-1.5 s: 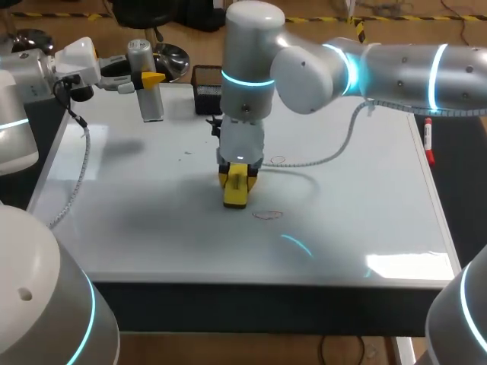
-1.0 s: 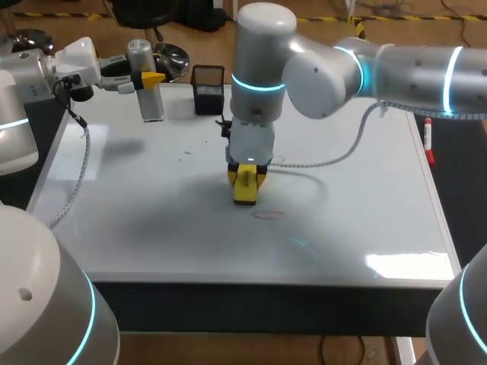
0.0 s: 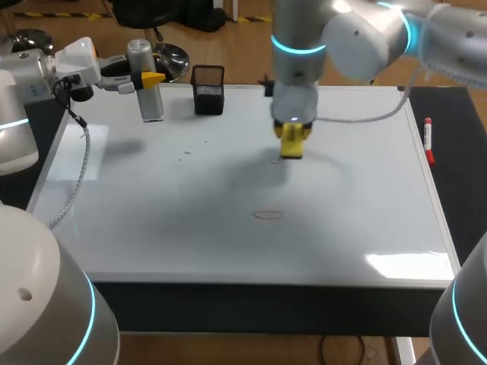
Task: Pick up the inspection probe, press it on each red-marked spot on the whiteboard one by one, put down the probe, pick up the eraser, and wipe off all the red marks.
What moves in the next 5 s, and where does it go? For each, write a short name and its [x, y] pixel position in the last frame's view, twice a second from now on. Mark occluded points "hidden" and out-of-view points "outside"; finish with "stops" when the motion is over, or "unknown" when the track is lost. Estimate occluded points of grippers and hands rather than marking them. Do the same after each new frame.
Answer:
gray cylindrical inspection probe: [145, 81] [145, 81] [145, 81] [151, 82] [182, 90] [212, 97] [242, 106] [273, 118] [284, 125] [283, 128] [281, 132]
yellow whiteboard eraser: [292, 140] [325, 130] [357, 121] [383, 113] stops
robot's left gripper: [155, 65] [155, 65] [155, 65] [155, 65] [157, 63] [199, 72] [260, 92] [294, 108] [297, 114] [295, 118] [294, 122]
robot's right gripper: [293, 135] [343, 120] [379, 111] [386, 112] stops

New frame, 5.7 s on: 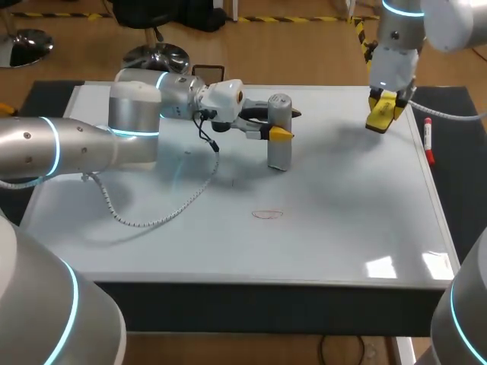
gray cylindrical inspection probe: [279, 132] [264, 117] [229, 106] [181, 104] [163, 105] stops
yellow whiteboard eraser: [383, 113] [383, 113] [383, 113] [383, 113] [383, 113] [369, 116] [334, 127] [294, 146] [269, 153] [268, 158] [278, 158]
robot's left gripper: [292, 122] [286, 106] [242, 93] [188, 90] [173, 91] stops
robot's right gripper: [386, 112] [386, 112] [386, 112] [386, 112] [386, 112] [376, 111] [333, 124] [292, 143] [266, 150] [266, 156] [277, 157]

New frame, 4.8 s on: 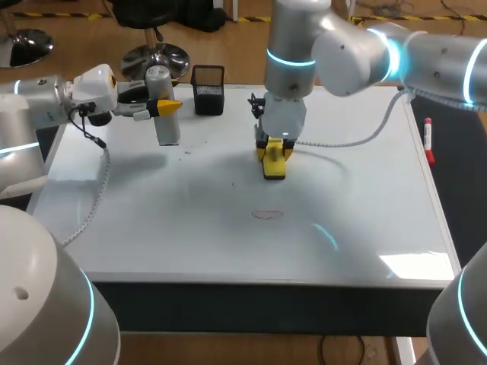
yellow whiteboard eraser: [274, 159] [286, 157] [296, 157] [282, 148] [271, 158] [271, 163] [284, 162] [294, 161] [291, 161] [274, 162] [267, 162]
robot's right gripper: [274, 158] [286, 156] [298, 156] [280, 144] [264, 158] [269, 162] [284, 161] [295, 161] [290, 157] [270, 161] [266, 161]

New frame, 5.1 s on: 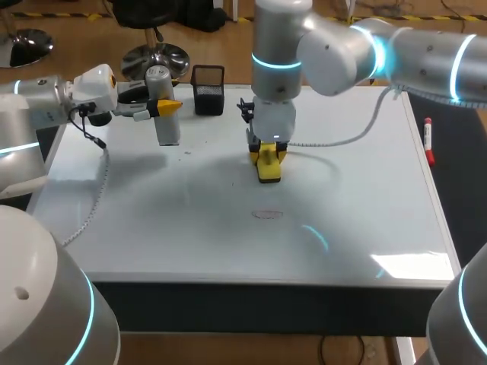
gray cylindrical inspection probe: [163, 106] [163, 106] [163, 106] [163, 106] [163, 106] [163, 106] [163, 105] [171, 110] [205, 146] [240, 175] [262, 181]
yellow whiteboard eraser: [268, 162] [283, 161] [299, 155] [316, 143] [342, 123] [351, 111] [355, 106] stops
robot's left gripper: [173, 92] [173, 92] [173, 92] [173, 92] [173, 92] [173, 92] [173, 92] [179, 91] [218, 130] [253, 166] [277, 170]
robot's right gripper: [268, 161] [282, 159] [297, 158] [313, 142] [342, 120] [355, 105] stops

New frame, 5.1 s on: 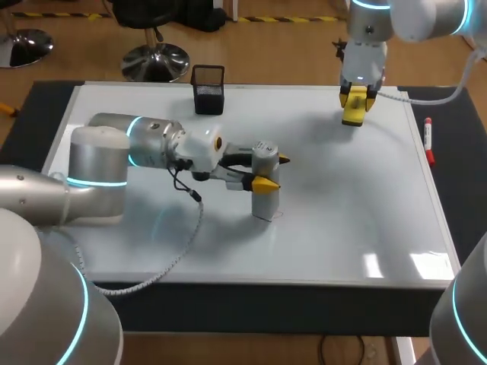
gray cylindrical inspection probe: [266, 181] [272, 181] [271, 179] [269, 178] [263, 168] [229, 129] [187, 114] [173, 113] stops
yellow whiteboard eraser: [355, 106] [355, 106] [355, 106] [355, 106] [355, 106] [355, 106] [355, 106] [355, 106] [343, 110] [323, 115] [287, 143]
robot's left gripper: [279, 170] [285, 170] [283, 170] [283, 172] [280, 161] [241, 117] [195, 100] [180, 100] stops
robot's right gripper: [357, 105] [357, 105] [357, 105] [357, 105] [357, 105] [357, 105] [357, 105] [357, 105] [356, 105] [324, 113] [286, 138]

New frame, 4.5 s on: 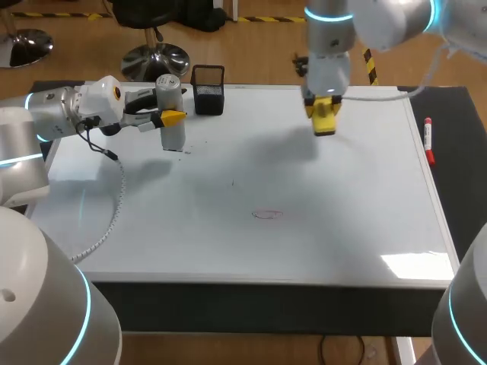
yellow whiteboard eraser: [323, 115] [287, 143] [259, 170] [250, 195] [247, 203] [246, 206] [246, 208] [256, 207] [272, 208] [288, 209] [293, 208]
robot's right gripper: [324, 113] [286, 138] [258, 165] [249, 189] [247, 198] [242, 203] [245, 205] [255, 204] [274, 206] [288, 206] [293, 203]

